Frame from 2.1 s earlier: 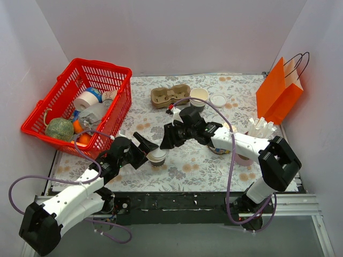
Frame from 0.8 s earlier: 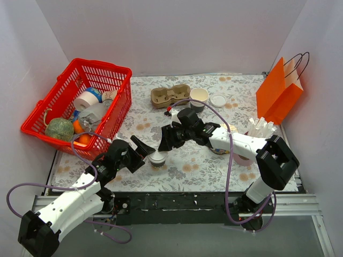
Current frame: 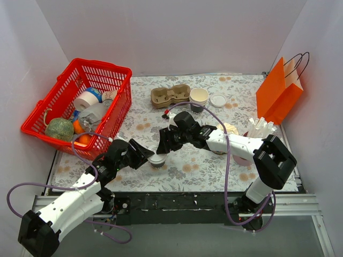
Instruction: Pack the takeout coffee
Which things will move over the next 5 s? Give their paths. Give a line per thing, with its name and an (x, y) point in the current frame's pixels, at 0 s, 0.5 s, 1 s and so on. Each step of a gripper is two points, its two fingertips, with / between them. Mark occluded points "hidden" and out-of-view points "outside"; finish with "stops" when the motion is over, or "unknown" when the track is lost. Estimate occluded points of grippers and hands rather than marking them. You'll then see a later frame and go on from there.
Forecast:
robot's left gripper: (148, 158)/(152, 152) (149, 157)/(152, 152) (147, 156)/(156, 146) (145, 156)/(154, 145) (147, 157)/(152, 150) (145, 161)/(153, 151) (140, 155)/(151, 143) (141, 158)/(152, 146) (146, 161)/(153, 153) (148, 160)/(152, 155) (144, 160)/(155, 149)
robot's right gripper: (157, 152)/(163, 149) (161, 149)/(165, 148) (159, 150)/(167, 148) (157, 146)/(166, 145) (157, 146)/(161, 146) (157, 146)/(163, 145) (155, 139)/(167, 136) (161, 152)/(172, 148) (161, 158)/(168, 156) (162, 156)/(165, 156) (158, 146)/(168, 143)

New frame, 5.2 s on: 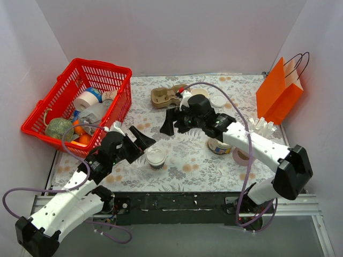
orange paper bag: (279, 92) (279, 92) (279, 92) (279, 92) (280, 94) (276, 95) (274, 95) (267, 94) (253, 101) (248, 106) (246, 108)
robot's left gripper: (143, 151)/(155, 140) (135, 149)/(149, 139) (138, 151)/(153, 142) (142, 148)/(156, 140) (144, 148)/(159, 140) stops
robot's right gripper: (161, 130)/(174, 125) (229, 72)/(249, 73) (256, 67)/(277, 69) (261, 68)/(282, 67) (270, 79)/(290, 78) (270, 80)/(278, 80) (274, 81)/(274, 81) (281, 75)/(281, 75) (271, 51)/(271, 51) (253, 43)/(264, 41) (240, 93)/(259, 91)

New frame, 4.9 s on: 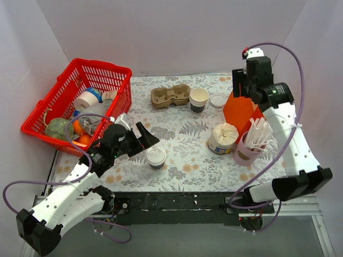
orange paper bag: (246, 110) (247, 96) (247, 83) (224, 82) (188, 110) (192, 137) (191, 137) (189, 139) stops
robot's left gripper: (145, 147)/(159, 139) (144, 148)/(158, 141) (144, 148)/(158, 141) (144, 148)/(158, 141) (143, 149)/(156, 141) (146, 141)/(160, 133) (158, 122)/(172, 113) (168, 125)/(184, 118) (170, 128)/(188, 122) (172, 128)/(185, 123) (167, 129)/(181, 124)
robot's right gripper: (239, 89)/(257, 87) (241, 101)/(257, 100) (244, 100)/(244, 100) (230, 76)/(230, 76) (192, 112)/(192, 112) (183, 141)/(194, 134) (190, 123)/(207, 114) (207, 120)/(224, 114) (198, 123)/(213, 116) (194, 130)/(208, 120) (197, 125)/(203, 121)

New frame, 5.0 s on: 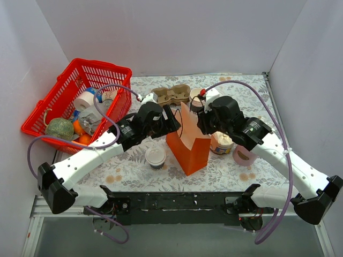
orange paper bag: (188, 140) (191, 138) (192, 134) (194, 131) (195, 134) (201, 139) stops
robot's left gripper: (166, 130)/(179, 125) (163, 132)/(166, 131) (162, 130)/(163, 130) (164, 126)/(165, 126) (163, 132)/(166, 132) (167, 127)/(184, 126) (159, 113)/(179, 110) (146, 105)/(162, 96) (148, 104)/(163, 96) (150, 98)/(160, 93) (151, 99)/(159, 94)
robot's right gripper: (198, 124)/(203, 121) (206, 120)/(206, 120) (223, 115)/(223, 115) (226, 113)/(226, 113) (220, 114)/(220, 114) (215, 120)/(217, 119) (215, 114)/(236, 110) (232, 109)/(256, 109) (247, 104)/(269, 109) (243, 107)/(264, 111) (243, 106)/(265, 111)

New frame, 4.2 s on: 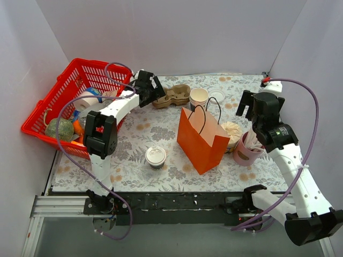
cardboard cup carrier: (170, 95) (171, 95) (171, 95) (172, 95) (175, 94) (174, 93) (167, 82) (166, 73) (169, 68) (173, 63) (174, 63)
cardboard cup carrier: (171, 97) (171, 97) (171, 97) (172, 97) (175, 96) (174, 97) (159, 100) (151, 101) stops
robot's left gripper: (148, 103)/(162, 95) (150, 98)/(160, 94) (151, 99)/(159, 95) (152, 99)/(158, 96) (155, 98)/(158, 97) (157, 95)/(157, 95) (153, 75)/(154, 74) (158, 69)/(159, 69) (147, 52)/(148, 52) (152, 60)/(152, 60) (155, 66)/(156, 66)
robot's right gripper: (244, 105)/(265, 110) (243, 106)/(264, 111) (244, 107)/(265, 111) (244, 106)/(265, 110) (242, 106)/(263, 110) (242, 106)/(262, 110) (240, 100)/(260, 103) (219, 89)/(238, 84) (194, 71)/(208, 65) (176, 66)/(191, 59) (169, 63)/(183, 60)

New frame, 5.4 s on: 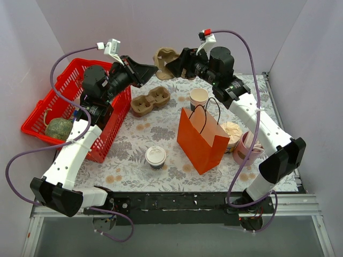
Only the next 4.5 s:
orange paper bag: (202, 140) (202, 140) (202, 140) (202, 140) (202, 140) (202, 140) (202, 142) (202, 142) (202, 142) (197, 146)
cardboard cup carrier: (175, 64) (176, 65) (185, 67) (206, 87) (208, 100) (221, 85) (219, 79) (236, 73) (244, 70) (233, 71)
robot's left gripper: (157, 67)/(157, 67) (155, 67)/(160, 68) (149, 69)/(162, 72) (151, 93)/(164, 90) (178, 110)/(194, 106) (176, 113)/(191, 111) (176, 114)/(193, 112) (191, 112)/(207, 114) (210, 121)/(215, 122) (199, 119)/(200, 120)
robot's right gripper: (168, 64)/(180, 63) (170, 63)/(178, 62) (178, 58)/(186, 57) (202, 81)/(210, 71) (202, 105)/(208, 92) (213, 88)/(222, 77) (211, 80)/(221, 72) (233, 69)/(244, 65) (240, 66)/(252, 63) (223, 70)/(234, 64)

